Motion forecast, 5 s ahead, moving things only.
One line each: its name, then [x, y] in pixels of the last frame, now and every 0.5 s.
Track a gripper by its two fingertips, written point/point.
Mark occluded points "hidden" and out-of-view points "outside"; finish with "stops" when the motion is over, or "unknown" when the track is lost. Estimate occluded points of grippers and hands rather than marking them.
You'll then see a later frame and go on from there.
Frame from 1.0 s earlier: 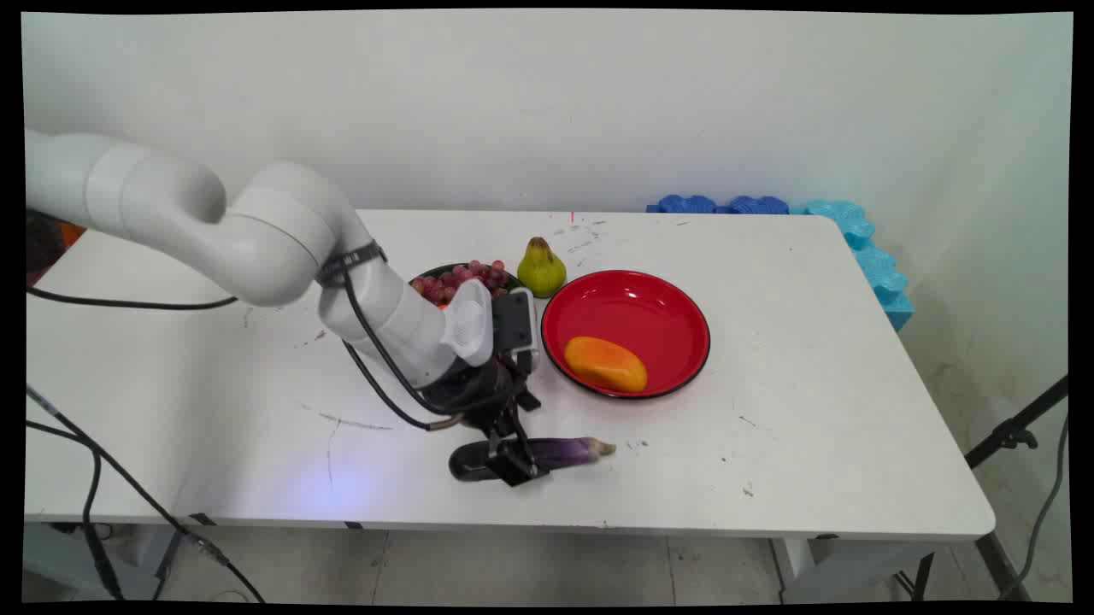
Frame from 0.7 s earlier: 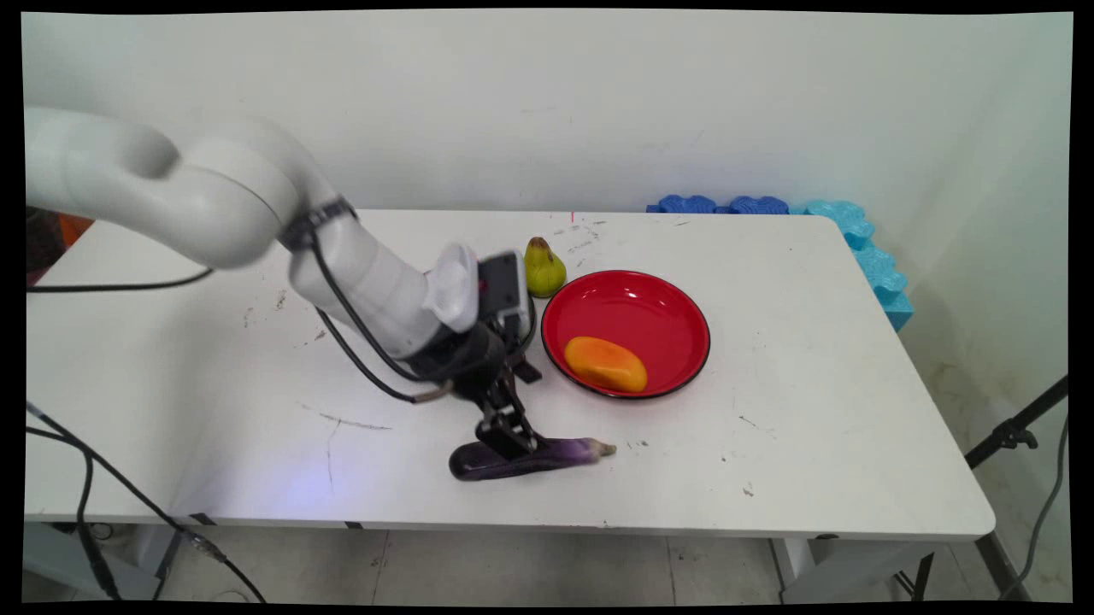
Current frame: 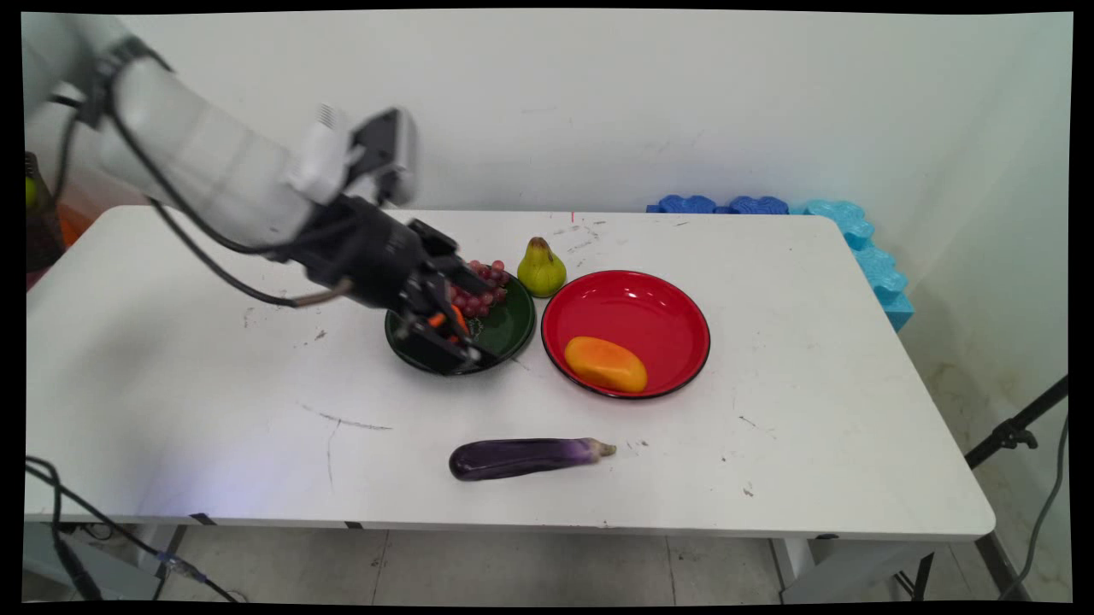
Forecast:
orange pepper: [448, 328] [448, 328] [448, 328] [448, 328] [448, 328] [448, 328] [448, 328] [447, 329] [446, 329] [455, 322] [469, 309]
black robot gripper: [492, 357]/[487, 287] [437, 325]/[427, 259] [408, 313]/[393, 244] [397, 295]/[385, 231] [409, 277]/[395, 220] [412, 286]/[401, 236] [428, 310]/[420, 268] [440, 322]/[434, 287] [450, 331]/[446, 302] [463, 328]/[459, 298] [476, 316]/[473, 283]

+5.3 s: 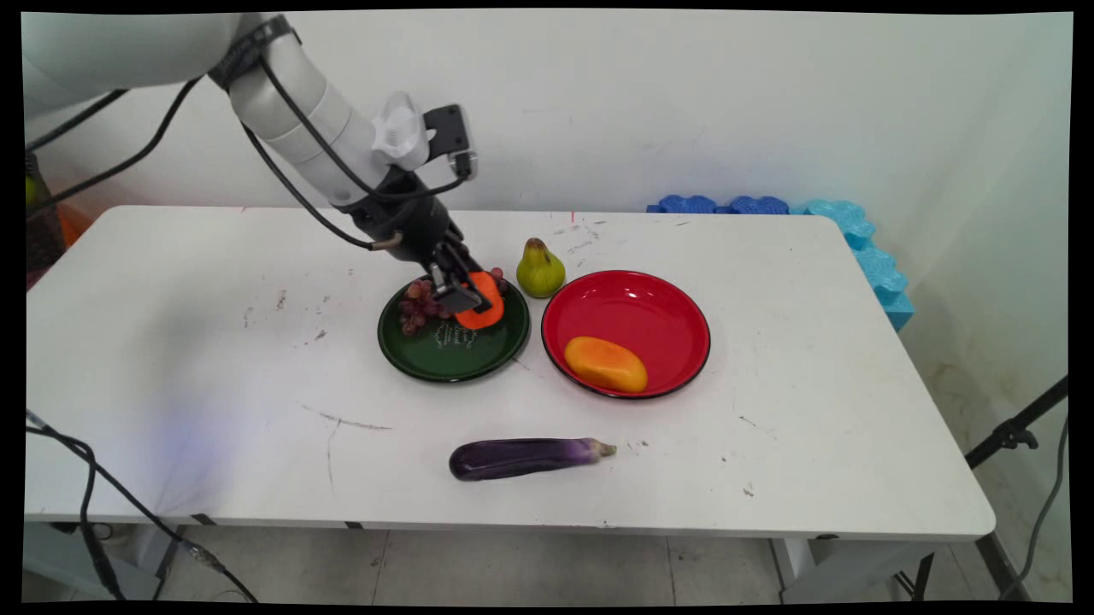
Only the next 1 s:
orange pepper: [479, 301] [510, 329] [523, 374]
black robot gripper: [485, 307]/[482, 273] [521, 336]/[515, 302] [535, 381]/[528, 347]

